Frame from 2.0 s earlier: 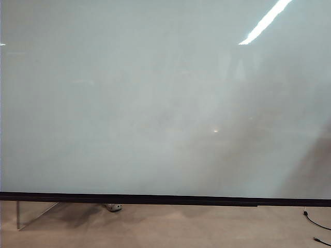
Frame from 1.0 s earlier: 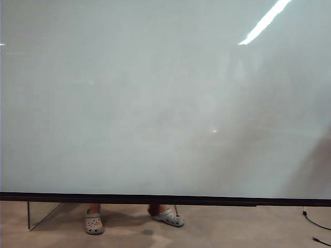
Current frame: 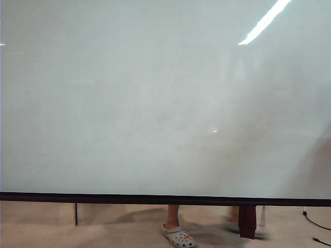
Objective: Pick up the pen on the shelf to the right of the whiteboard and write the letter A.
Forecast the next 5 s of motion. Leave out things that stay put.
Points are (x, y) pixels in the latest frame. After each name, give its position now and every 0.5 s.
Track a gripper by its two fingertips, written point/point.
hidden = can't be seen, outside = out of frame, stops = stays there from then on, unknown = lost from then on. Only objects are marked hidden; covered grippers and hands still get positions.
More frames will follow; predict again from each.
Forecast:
white marker pen with black tip: hidden hidden hidden hidden hidden hidden hidden (321, 54) (272, 61) (203, 71) (177, 78)
robot's right gripper: outside outside outside outside outside outside outside outside (257, 51)/(261, 50) (197, 63)/(201, 62) (174, 69)/(177, 68)

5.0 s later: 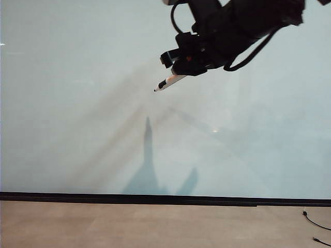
white marker pen with black tip: (176, 78) (182, 78) (187, 80) (189, 79) (189, 75) (191, 72) (197, 61) (202, 47) (207, 32) (212, 24) (213, 21)
robot's right gripper: (174, 69)/(177, 68) (180, 70)/(182, 69) (187, 72)/(190, 71) (188, 71)/(191, 70) (187, 65)/(189, 64) (190, 62)/(193, 61) (195, 52)/(198, 51) (202, 34)/(204, 33) (207, 19)/(210, 17) (211, 10)/(214, 9) (211, 3)/(215, 2)

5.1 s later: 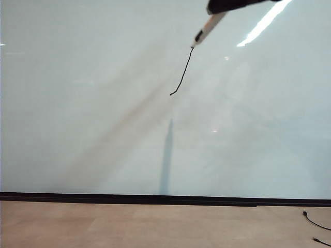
white marker pen with black tip: (214, 21) (218, 21) (208, 18) (211, 20) (216, 31) (217, 30) (217, 32) (218, 34) (218, 36) (219, 35) (220, 38)
robot's right gripper: (214, 4)/(218, 4) (216, 18)/(220, 19) (210, 5)/(213, 7) (215, 8)/(218, 9) (219, 19)/(222, 20) (220, 18)/(223, 19) (220, 22)/(224, 23) (223, 23)/(226, 25) (222, 24)/(225, 25) (224, 25)/(227, 26) (224, 28)/(228, 30)

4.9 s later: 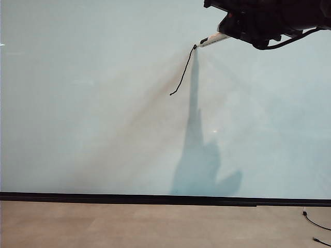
white marker pen with black tip: (219, 37) (222, 43) (223, 46) (225, 50) (229, 59) (237, 69) (239, 71) (241, 75) (245, 80) (246, 81) (240, 72)
robot's right gripper: (224, 28)/(227, 29) (227, 35)/(230, 36) (228, 37)/(231, 39) (228, 41)/(231, 42) (232, 51)/(236, 52) (238, 60)/(241, 61) (240, 62)/(243, 63) (242, 66)/(245, 67) (245, 72)/(249, 73) (246, 72)/(250, 73) (241, 62)/(244, 63)

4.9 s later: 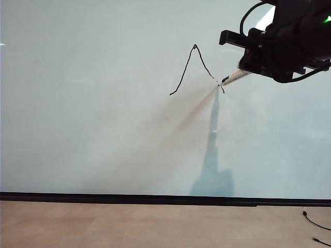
white marker pen with black tip: (241, 73) (234, 63) (206, 54) (202, 56) (203, 56) (215, 51) (237, 49) (273, 52) (308, 56) (327, 78) (326, 96)
robot's right gripper: (242, 64)/(245, 65) (235, 54)/(238, 55) (209, 43)/(212, 44) (201, 49)/(204, 49) (205, 46)/(208, 47) (216, 41)/(220, 41) (225, 36)/(229, 37) (258, 8)/(262, 8) outside outside outside

